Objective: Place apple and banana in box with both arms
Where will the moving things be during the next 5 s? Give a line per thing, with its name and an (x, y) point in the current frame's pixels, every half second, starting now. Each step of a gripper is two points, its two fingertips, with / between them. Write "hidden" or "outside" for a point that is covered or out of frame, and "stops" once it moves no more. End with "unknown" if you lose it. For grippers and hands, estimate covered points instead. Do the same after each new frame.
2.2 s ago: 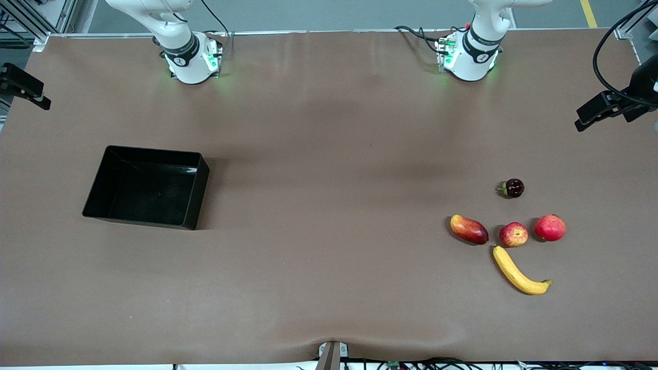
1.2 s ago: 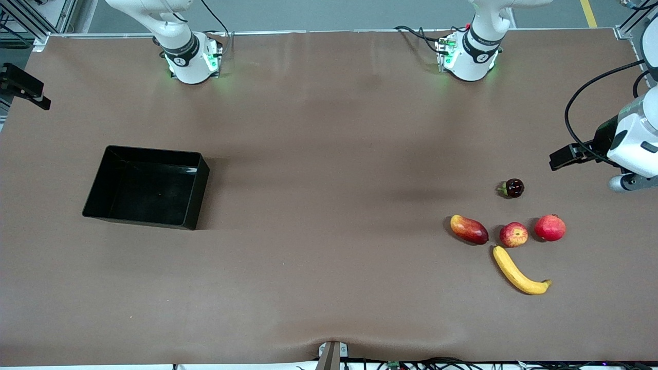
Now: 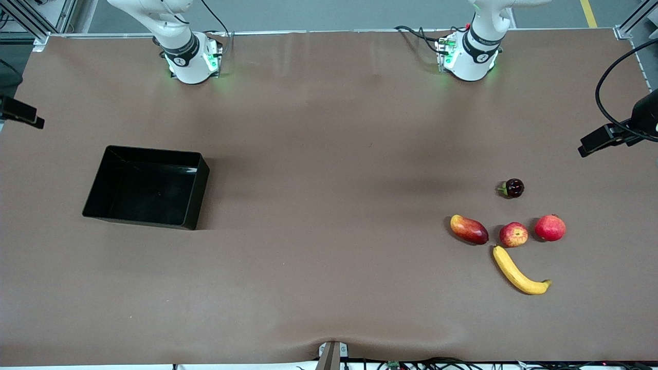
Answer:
black box: (146, 187) (146, 187) (146, 187) (146, 187) (146, 187) (146, 187) (146, 185) (146, 184) (143, 185) (164, 185) (200, 183)
robot's left gripper: (582, 153)/(624, 143) (577, 156)/(619, 146) (589, 153)/(632, 147) (592, 153)/(637, 146) (580, 139)/(625, 133) (579, 131)/(624, 125) (579, 130)/(624, 125) (579, 131)/(623, 125) (577, 133)/(621, 126) (582, 134)/(628, 126) (577, 138)/(622, 130)
robot's right gripper: outside/(41, 124) (8, 139)/(47, 143) (20, 158)/(56, 163) (42, 175)/(74, 180) (50, 186)/(79, 188) (74, 183)/(100, 186) (92, 181)/(103, 182) (96, 181)/(98, 181) (89, 183)/(91, 183) (106, 184)/(108, 184) (144, 181)/(145, 181)

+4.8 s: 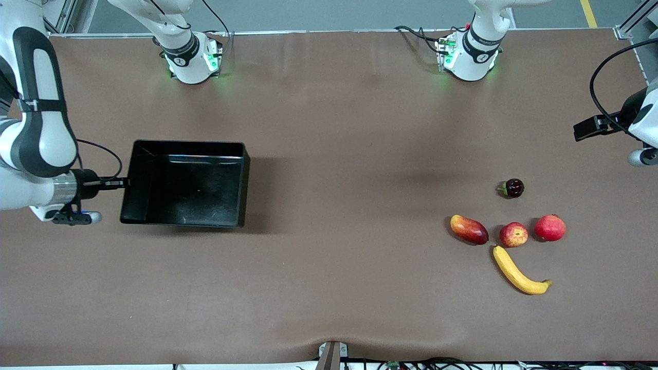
black box: (186, 184) (233, 181) (278, 179) (317, 179) (335, 182) stops
red-yellow apple: (514, 234) (514, 234) (514, 234) (514, 234) (514, 234) (514, 234) (514, 234) (514, 234) (515, 235) (511, 232) (502, 226)
robot's left gripper: (577, 137)/(623, 130) (576, 138)/(621, 131) (574, 140)/(619, 133) (559, 148)/(602, 142) (545, 176)/(584, 167) (525, 224)/(558, 217) (509, 235)/(539, 231) (502, 234)/(530, 230) (506, 234)/(527, 231) (507, 233)/(529, 232) (450, 214)/(473, 207)
robot's right gripper: (130, 182)/(132, 182) (180, 179)/(181, 179) (224, 179)/(226, 179) (265, 177)/(267, 177) (286, 179)/(287, 179) (282, 182)/(294, 183) (260, 180)/(288, 181) (214, 190)/(245, 192) (168, 183)/(200, 188) (113, 170)/(148, 176) (68, 142)/(107, 149)

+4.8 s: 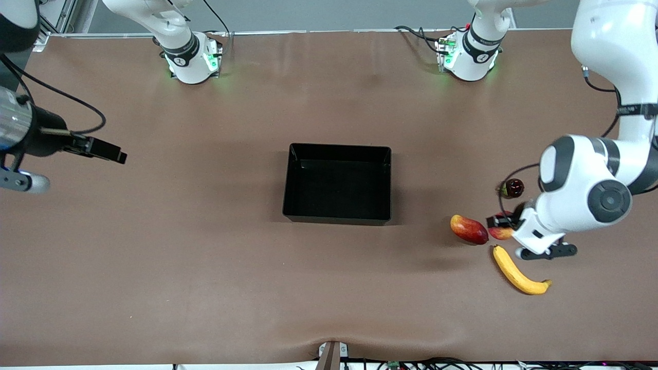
red-yellow apple: (502, 226) hidden hidden hidden hidden hidden (360, 178) stops
robot's left gripper: (490, 224)/(513, 221) (397, 196)/(418, 186) (355, 181)/(373, 172) (352, 181)/(370, 172) (349, 180)/(371, 170) (351, 181)/(377, 167) (401, 208)/(426, 187) (482, 250)/(503, 227) (492, 277)/(512, 257) (500, 277)/(521, 260) (504, 272)/(515, 264)
robot's right gripper: (86, 151)/(124, 159) (45, 131)/(87, 138) (7, 113)/(50, 119) (8, 104)/(51, 110) (5, 105)/(49, 109) (4, 106)/(49, 109) stops

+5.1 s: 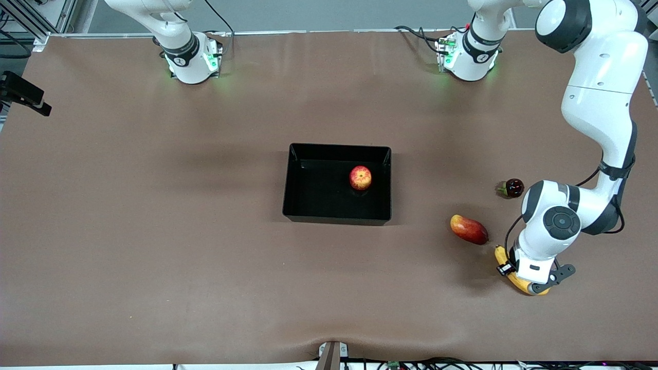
yellow banana: (519, 272) (489, 267) (428, 244) (358, 203) (329, 180) (324, 183) (320, 193) stops
robot's left gripper: (506, 273)/(515, 268) (487, 269)/(499, 267) (419, 234)/(434, 234) (329, 180)/(343, 180) (311, 164)/(322, 163) (310, 173)/(321, 172) (305, 183)/(316, 182) (308, 182)/(318, 182) (307, 188)/(334, 185) (359, 202)/(394, 192) (490, 201)/(529, 188)

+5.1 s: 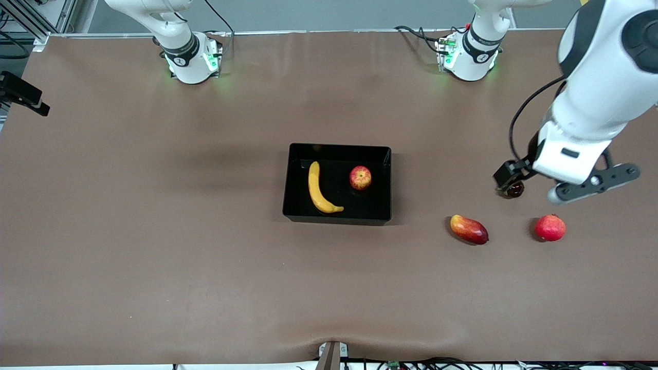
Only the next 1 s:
robot's left gripper: (503, 188)/(543, 175) (537, 142)/(583, 133) (559, 112)/(602, 107)

